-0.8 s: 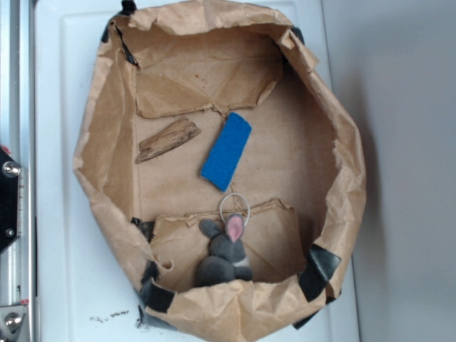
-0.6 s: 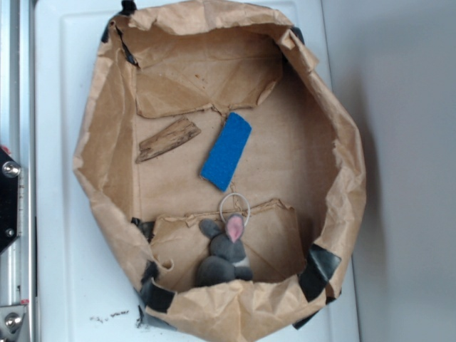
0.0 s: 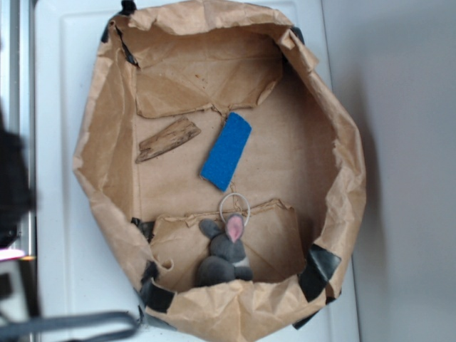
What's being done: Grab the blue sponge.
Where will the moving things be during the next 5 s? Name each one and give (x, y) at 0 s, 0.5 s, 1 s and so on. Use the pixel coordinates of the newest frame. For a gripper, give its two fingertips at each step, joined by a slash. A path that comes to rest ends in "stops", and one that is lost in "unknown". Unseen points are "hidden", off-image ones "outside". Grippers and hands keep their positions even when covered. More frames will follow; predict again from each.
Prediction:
blue sponge: (226, 152) (226, 152) hidden hidden hidden (226, 152) (226, 152) (227, 153) (227, 153) hidden (250, 157)
black robot gripper: outside (146, 268)/(146, 162) (217, 239)/(217, 135) (217, 236)/(217, 134) (215, 223)/(215, 125) (215, 211)/(215, 117) (227, 207)/(227, 116) (239, 202)/(239, 115) (251, 196)/(248, 122) (259, 192)/(251, 137) (242, 208)/(240, 128)

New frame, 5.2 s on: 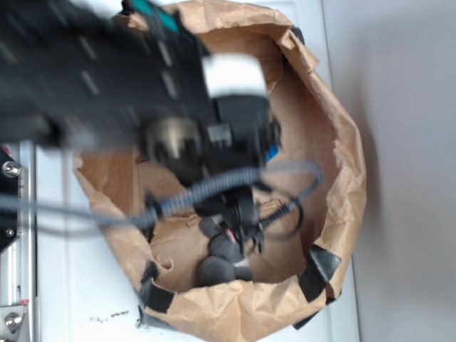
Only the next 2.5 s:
gray plush rabbit: (224, 255) (224, 255) (224, 255) (227, 255) (241, 253) (224, 254)
black robot gripper: (235, 214)/(235, 125) (224, 203)/(219, 114) (212, 192)/(203, 103) (229, 203)/(223, 118) (253, 205)/(253, 121) (278, 203)/(278, 125)

